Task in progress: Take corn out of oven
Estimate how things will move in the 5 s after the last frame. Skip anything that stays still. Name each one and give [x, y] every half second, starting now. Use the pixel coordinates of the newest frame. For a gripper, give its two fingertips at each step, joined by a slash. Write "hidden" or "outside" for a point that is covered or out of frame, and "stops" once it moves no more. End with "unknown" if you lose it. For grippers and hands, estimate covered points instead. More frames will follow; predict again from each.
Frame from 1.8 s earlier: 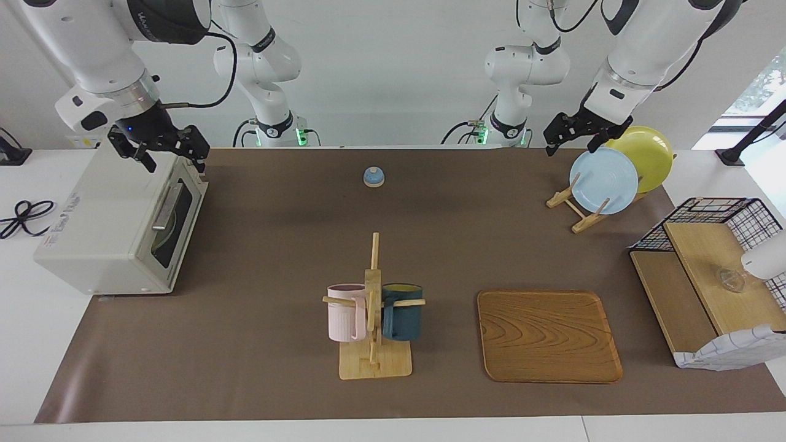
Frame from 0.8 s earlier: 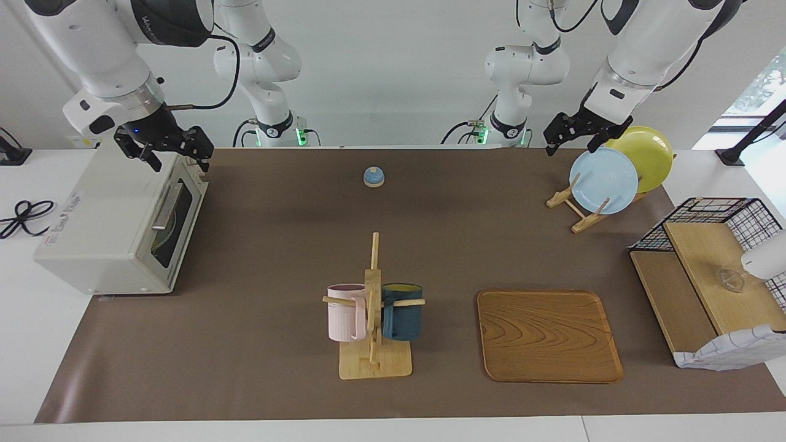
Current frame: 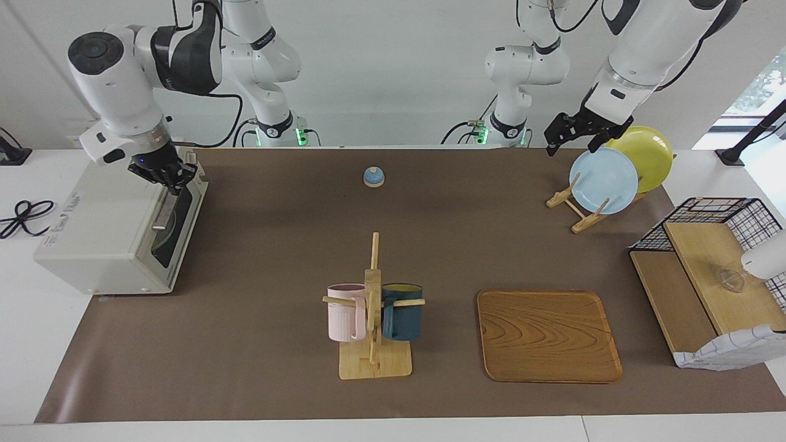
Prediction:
toaster oven door: [176, 226] [176, 226] [176, 226] [176, 226] [180, 226] [195, 229] [208, 237] [214, 242] stops
yellow corn cob: hidden hidden hidden hidden [151, 226] [155, 225] [164, 225] [170, 225] stops
robot's left gripper: [553, 152]/[592, 148] [557, 153]/[595, 148] [557, 152]/[595, 148] [557, 153]/[595, 148] [556, 154]/[594, 150] [554, 156]/[593, 152] [552, 161]/[591, 157] [550, 163]/[588, 160] [549, 165]/[587, 161] [542, 169]/[580, 166] [539, 171]/[577, 169]
robot's right gripper: [175, 192]/[175, 192] [171, 195]/[171, 195] [169, 197]/[169, 197] [169, 197]/[169, 197] [178, 200]/[178, 200] [208, 216]/[209, 216] [242, 242]/[242, 242] [248, 249]/[248, 249] [251, 252]/[251, 252] [247, 246]/[253, 246] [211, 227]/[230, 229]

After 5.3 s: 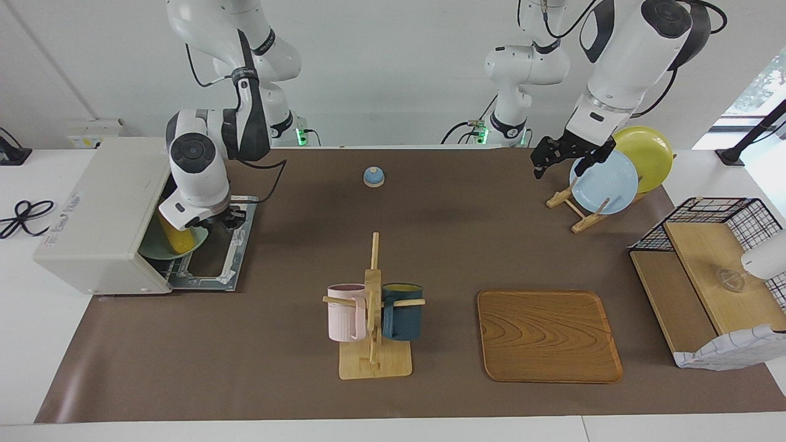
pale green plate: [173, 228] [173, 228] [174, 230] [184, 234] [237, 238] [322, 238] [367, 235] [372, 240] stops
yellow corn cob: [174, 225] [174, 225] [177, 225] [191, 227] [240, 233] [317, 238] [359, 235] [369, 237] [373, 238] stops
robot's left gripper: [540, 175]/[577, 172] [538, 179]/[575, 176] [527, 180]/[564, 178] [517, 181]/[554, 180] [513, 181]/[551, 181] [516, 182]/[553, 182] [523, 185]/[560, 184] [530, 187]/[566, 186] [511, 189]/[547, 189] [445, 199]/[480, 200] [383, 207]/[417, 207]
robot's right gripper: [210, 230]/[227, 231] [206, 229]/[223, 230] [204, 229]/[218, 230] [211, 227]/[212, 227] [266, 225]/[267, 225] [357, 231]/[358, 231] [400, 229]/[401, 229] [398, 231]/[413, 231] [349, 224]/[358, 224] [291, 239]/[292, 239] [262, 242]/[262, 242]

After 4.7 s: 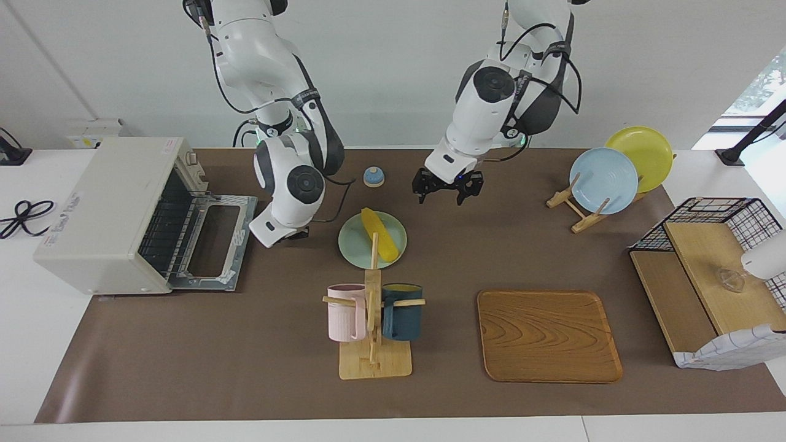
toaster oven door: [214, 242] [214, 242] [213, 241] [202, 232] [178, 226] stops
yellow corn cob: [378, 235] [377, 236] [381, 236] [382, 236] [382, 236] [382, 237] [411, 250] [494, 278] [542, 319] [555, 333] [546, 340]
robot's left gripper: [424, 201]/[459, 202] [369, 211]/[402, 210] [361, 228]/[392, 225] [365, 234]/[396, 230] [365, 240]/[394, 233] [371, 241]/[388, 237] [397, 252]/[415, 247] [486, 283]/[505, 277] [538, 329]/[555, 321] [550, 339]/[567, 331] [539, 346]/[558, 341]
robot's right gripper: [278, 240]/[278, 240] [256, 243]/[256, 243] [249, 242]/[249, 242] [228, 222]/[228, 222] [178, 204]/[180, 204] [166, 193]/[173, 193] [167, 178]/[183, 178] [177, 181]/[202, 178] [166, 180]/[210, 175] [159, 181]/[204, 177] [162, 173]/[209, 168]

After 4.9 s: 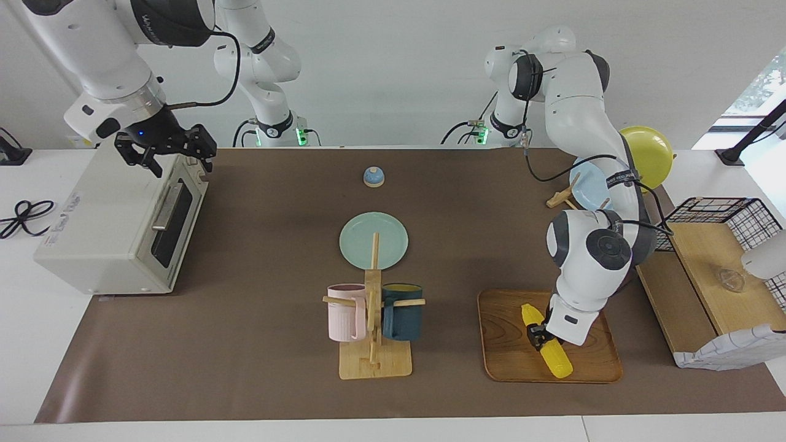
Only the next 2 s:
robot's left gripper: [540, 346]/[558, 341] [536, 344]/[567, 335] [550, 287]/[588, 278] [564, 193]/[604, 185] [555, 153]/[592, 145]

